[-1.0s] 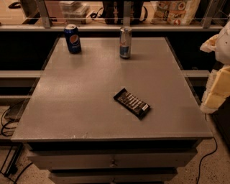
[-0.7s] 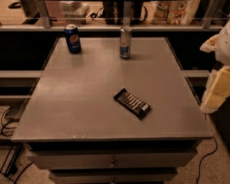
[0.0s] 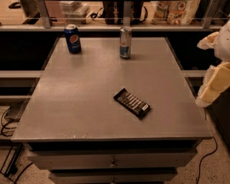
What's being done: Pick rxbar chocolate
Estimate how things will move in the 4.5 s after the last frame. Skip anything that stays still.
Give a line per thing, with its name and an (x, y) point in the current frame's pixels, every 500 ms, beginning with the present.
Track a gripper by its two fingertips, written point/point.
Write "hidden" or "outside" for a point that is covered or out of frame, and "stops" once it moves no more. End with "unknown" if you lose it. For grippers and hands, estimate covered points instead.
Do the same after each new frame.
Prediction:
robot gripper: (200, 103)/(198, 46) (187, 106)/(186, 50) (174, 108)/(174, 55) (161, 110)/(162, 60) (149, 114)/(151, 66) (137, 117)/(140, 72) (128, 120)/(134, 79) (125, 118)/(131, 86) (123, 111)/(129, 89) (126, 107)/(129, 90)

